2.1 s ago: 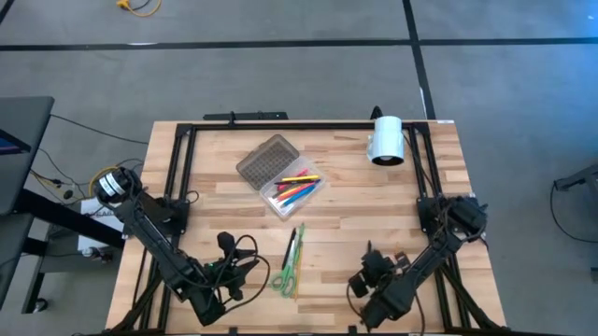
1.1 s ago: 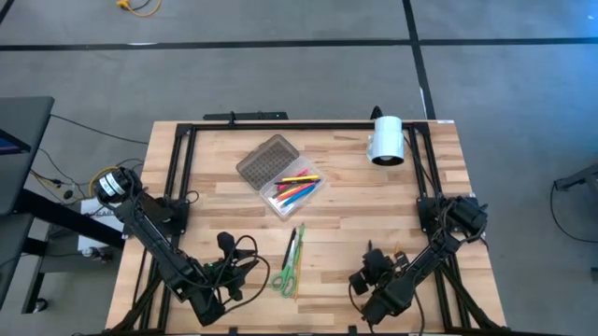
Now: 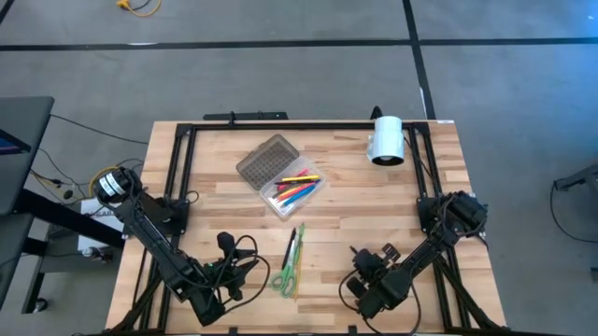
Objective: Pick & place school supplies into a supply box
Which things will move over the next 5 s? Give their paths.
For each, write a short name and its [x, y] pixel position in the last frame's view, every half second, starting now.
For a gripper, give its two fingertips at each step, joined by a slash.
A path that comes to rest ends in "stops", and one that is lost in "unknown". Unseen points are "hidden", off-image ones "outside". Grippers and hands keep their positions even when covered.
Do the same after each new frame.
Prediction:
black pen: [368, 264] hidden hidden hidden [362, 268] [362, 267] [351, 268] [338, 270] [330, 268] [327, 260] [320, 232]
robot's right gripper: [364, 263]/[366, 261] [356, 263]/[360, 258] [356, 267]/[360, 263] [360, 268]/[363, 264] [364, 268]/[367, 264] [363, 268]/[364, 267] [358, 265]/[358, 264] [335, 268]/[336, 267] [325, 269]/[325, 268] [322, 261]/[322, 260] [310, 232]/[310, 232]

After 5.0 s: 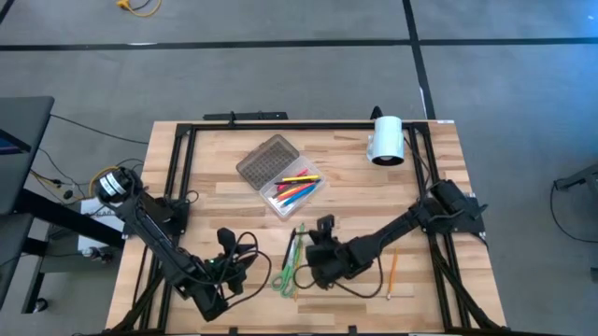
black pen: [320, 232] [308, 204] [300, 188] stops
black pen: [289, 248] [289, 248] [289, 248] [289, 248] [289, 248] [289, 248] [289, 248] [289, 248] [289, 248] [282, 249] [271, 251]
robot's left gripper: [256, 245]/[258, 254] [256, 236]/[258, 243] [254, 232]/[255, 239] [254, 232]/[255, 239] [261, 240]/[263, 248] [269, 240]/[272, 248] [281, 235]/[283, 243] [291, 242]/[292, 251] [295, 239]/[296, 247] [292, 238]/[292, 245] [277, 244]/[277, 251]
robot's right gripper: [310, 232]/[310, 232] [303, 190]/[303, 190] [296, 188]/[295, 185] [300, 189]/[299, 181] [313, 227]/[314, 220] [328, 236]/[330, 229] [330, 232]/[334, 225] stops

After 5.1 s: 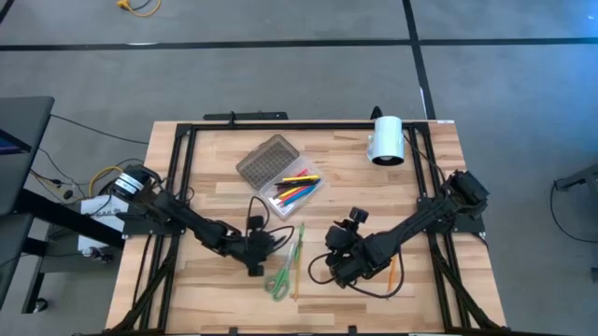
black pen: [269, 251] [265, 249] [258, 245] [258, 245] [257, 245] [257, 245] [257, 244] [257, 244] [258, 242] [267, 228] [285, 200]
robot's left gripper: [274, 244]/[274, 251] [265, 244]/[266, 250] [263, 242]/[263, 242] [262, 241]/[262, 246] [259, 237]/[260, 246] [259, 238]/[259, 244] [258, 241]/[259, 243] [259, 242]/[259, 242] [261, 243]/[261, 243] [270, 230]/[270, 231] [289, 198]/[289, 199]

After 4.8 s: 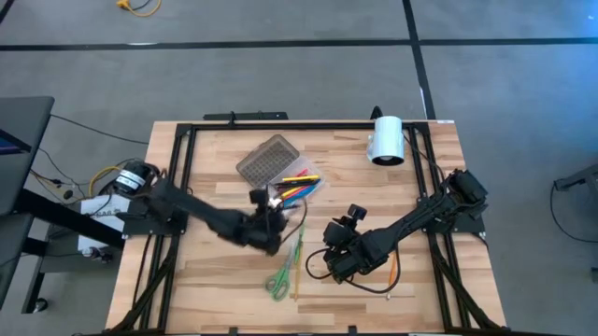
black pen: [277, 211] [297, 185] [296, 190] [295, 195] stops
robot's left gripper: [279, 209]/[279, 210] [290, 183]/[290, 184] [289, 177]/[291, 183] [285, 214]/[283, 222] [278, 237]/[276, 245] [268, 248]/[266, 256] stops
robot's right gripper: [330, 226]/[333, 219] [331, 226]/[334, 219] [330, 223]/[333, 216] [339, 241]/[342, 234] [353, 260]/[357, 253] [377, 263]/[384, 259] [384, 271]/[391, 268] [389, 276]/[396, 274] [387, 279]/[394, 276] [383, 277]/[386, 275] [379, 275]/[381, 273]

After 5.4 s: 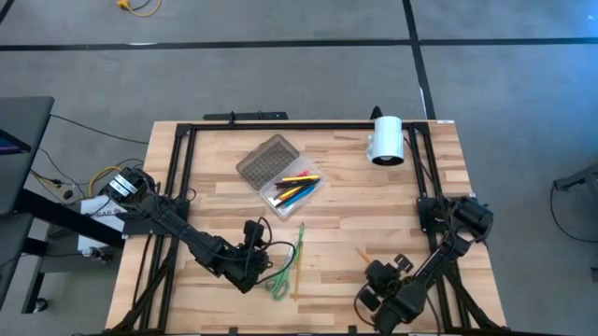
orange mechanical pencil: [377, 268] [365, 271] [351, 274] [335, 268] [328, 261] [330, 259] [329, 257] [330, 257] [332, 259] stops
robot's right gripper: [372, 272]/[376, 267] [362, 272]/[364, 270] [351, 273]/[352, 272] [331, 263]/[331, 262] [325, 260]/[328, 255] [328, 261]/[330, 257] [331, 265]/[333, 262] [334, 265]/[335, 262] [334, 262]/[334, 262] [337, 255]/[337, 255] [333, 243]/[333, 243]

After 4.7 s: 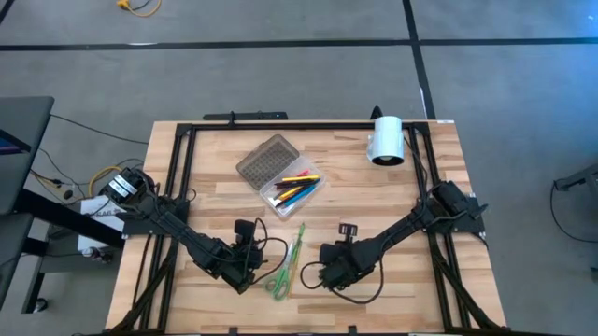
orange mechanical pencil: [336, 259] [331, 245] [315, 214] [302, 186] [301, 180] stops
green-handled scissors: [281, 275] [281, 275] [281, 275] [281, 275] [281, 275] [281, 275] [281, 275] [281, 275] [281, 275] [263, 275] [241, 275]
robot's left gripper: [258, 242]/[258, 250] [258, 240]/[257, 248] [258, 239]/[258, 248] [253, 233]/[253, 241] [254, 232]/[253, 240] [259, 238]/[258, 246] [276, 271]/[273, 279] [289, 288]/[284, 296] [286, 284]/[282, 292] [273, 276]/[270, 284] [257, 277]/[254, 285]
robot's right gripper: [337, 249]/[337, 249] [330, 236]/[330, 236] [311, 197]/[311, 197] [299, 183]/[299, 183] [300, 184]/[299, 179] [309, 193]/[310, 186] [320, 226]/[322, 219] [325, 230]/[328, 222] stops

